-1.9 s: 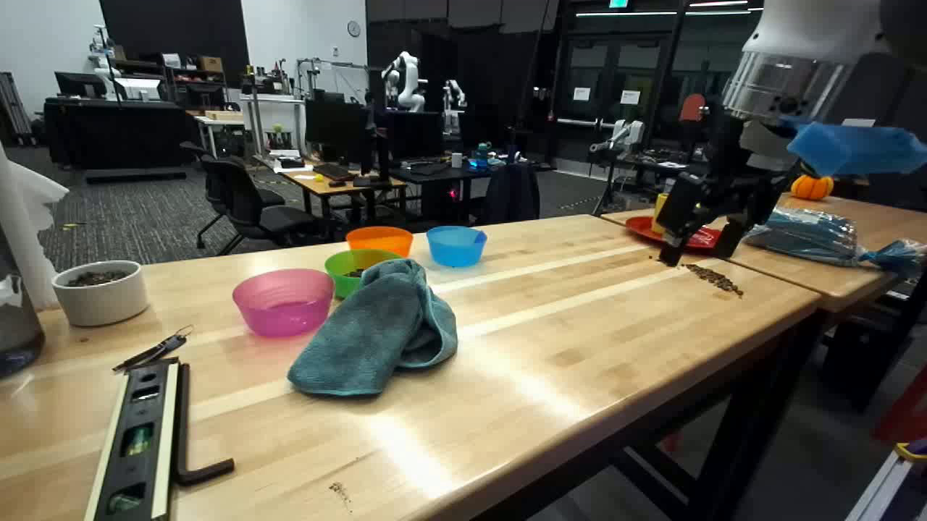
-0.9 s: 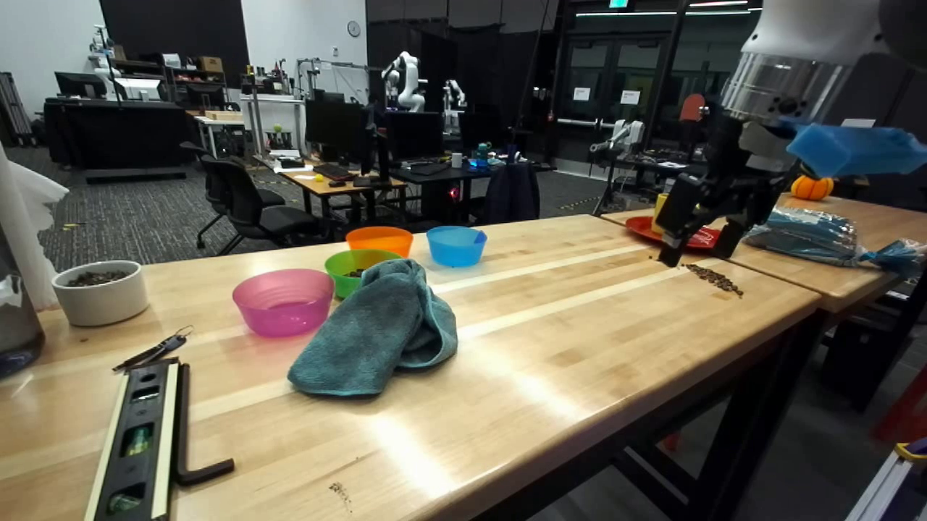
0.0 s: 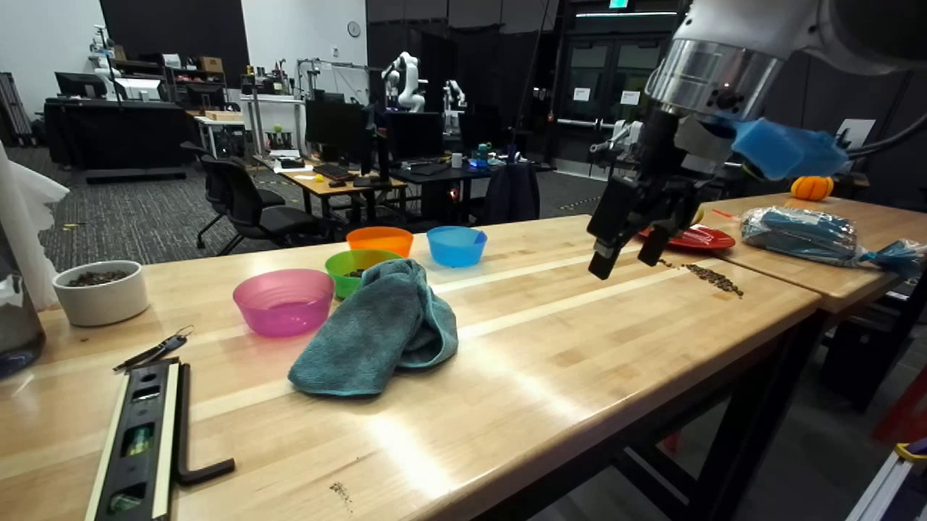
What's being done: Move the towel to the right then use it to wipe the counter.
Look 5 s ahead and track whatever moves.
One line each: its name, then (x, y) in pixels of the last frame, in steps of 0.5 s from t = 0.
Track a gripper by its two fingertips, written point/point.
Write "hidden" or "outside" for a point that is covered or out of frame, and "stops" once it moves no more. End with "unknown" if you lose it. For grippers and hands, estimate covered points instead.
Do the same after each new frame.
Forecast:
teal towel: (377, 330) (377, 330) (377, 330) (377, 330) (377, 331) (388, 330) (426, 304) (519, 271) (613, 239) (675, 218) (707, 208)
black robot gripper: (598, 275)/(646, 262) (510, 289)/(555, 271) (439, 304)/(485, 284) (395, 296)/(443, 276) (369, 316)/(417, 291) (394, 320)/(409, 312) (429, 281)/(440, 275) (523, 246)/(533, 242) (617, 212)/(626, 209) (683, 190)/(692, 189) (722, 180)/(730, 181)

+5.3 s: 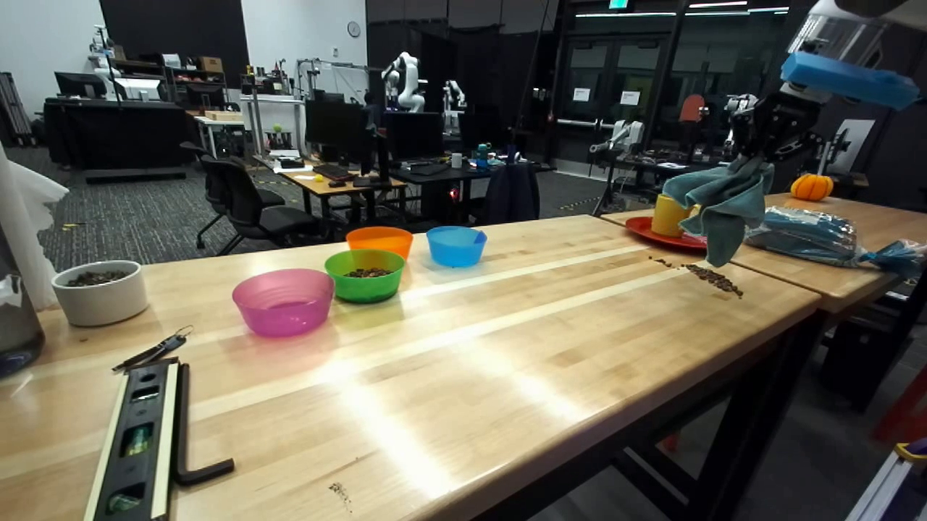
teal towel: (720, 204) (746, 214) (772, 224) (773, 231) (773, 238) (766, 255) (755, 264) stops
black robot gripper: (739, 177)/(746, 178) (764, 185)/(771, 186) (789, 192)/(797, 194) (785, 199)/(792, 200) (779, 207)/(787, 208) (766, 225)/(780, 227) (755, 211)/(794, 224) (752, 199)/(804, 215) (753, 188)/(813, 204) (751, 196)/(814, 212) (750, 197)/(815, 214)

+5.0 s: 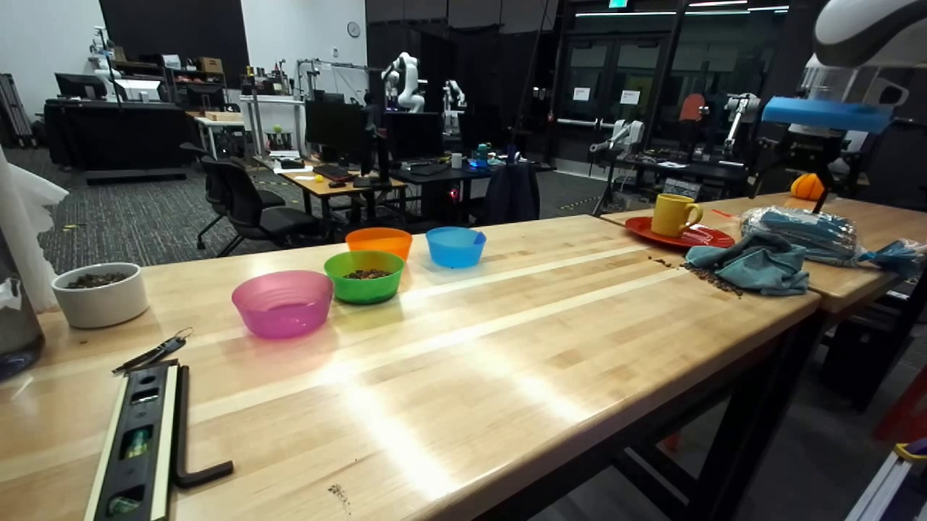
teal towel: (752, 266) (752, 266) (752, 266) (752, 267) (753, 268) (753, 269) (753, 270) (753, 270) (752, 273) (744, 278) (733, 282)
black robot gripper: (750, 197)/(815, 214) (745, 206)/(806, 223) (739, 216)/(796, 232) (737, 228)/(789, 244) (736, 243)/(784, 258) (736, 257)/(780, 273) (743, 263)/(772, 273) (752, 268)/(765, 272) (752, 272)/(762, 275) (746, 276)/(756, 278) (737, 281)/(747, 284)

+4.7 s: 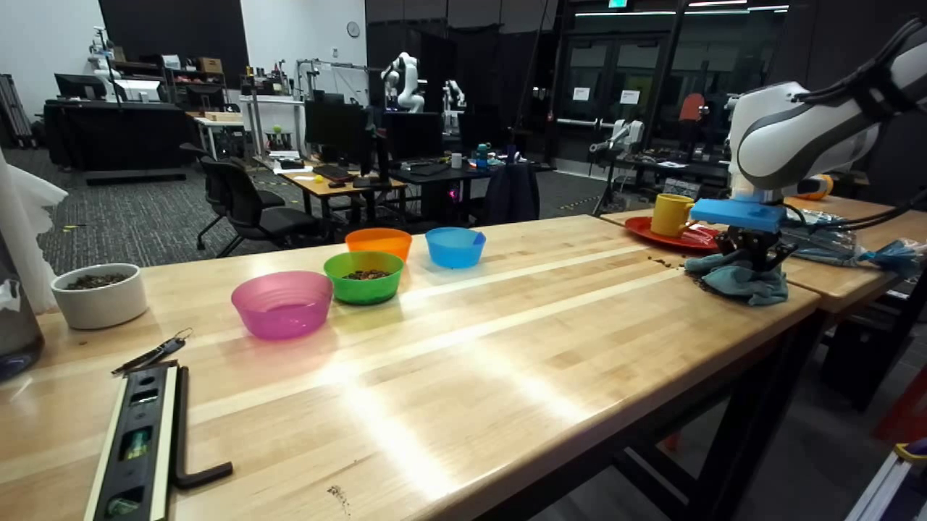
teal towel: (740, 279) (730, 284) (723, 289) (705, 299) (683, 313) (657, 330) (620, 353) (574, 368) (540, 378) (505, 396) (470, 415)
small dark beans: (707, 281) (701, 282) (695, 282) (688, 282) hidden hidden hidden (678, 282) stops
black robot gripper: (743, 278)/(753, 281) (734, 282)/(744, 285) (727, 287)/(737, 289) (712, 296)/(722, 299) (692, 309)/(702, 313) (669, 324)/(680, 328) (636, 346)/(649, 350) (593, 360)/(608, 365) (561, 369)/(577, 375) (526, 387)/(542, 394) (491, 405)/(508, 413)

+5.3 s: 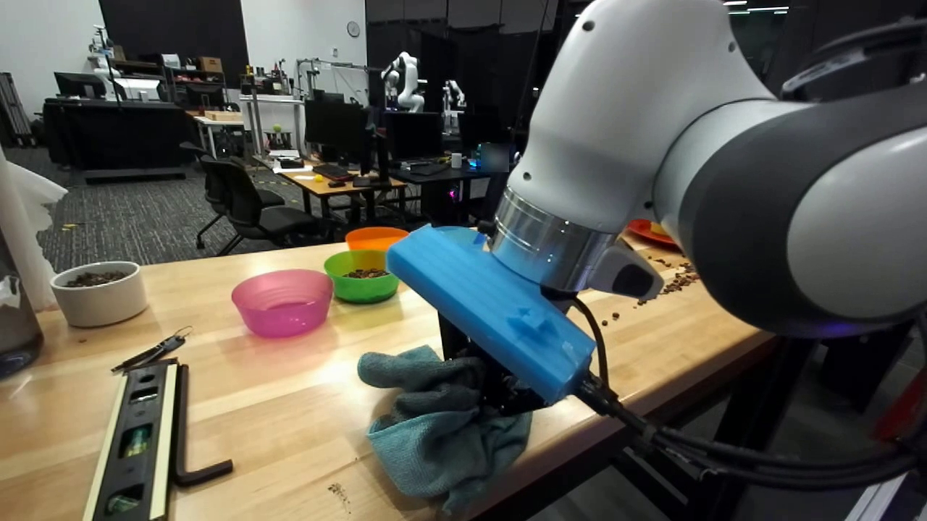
teal towel: (446, 427) (433, 431) (417, 439) (411, 445) (428, 444) (463, 449) hidden hidden hidden hidden hidden
black robot gripper: (468, 417)/(485, 426) (455, 422)/(472, 431) (443, 427)/(460, 436) (438, 433)/(456, 441) (441, 439)/(468, 449) (438, 441)/(517, 464) (447, 476)/(560, 482) (459, 505)/(583, 490) (493, 520)/(591, 490) (576, 520)/(619, 500) (659, 520)/(646, 509)

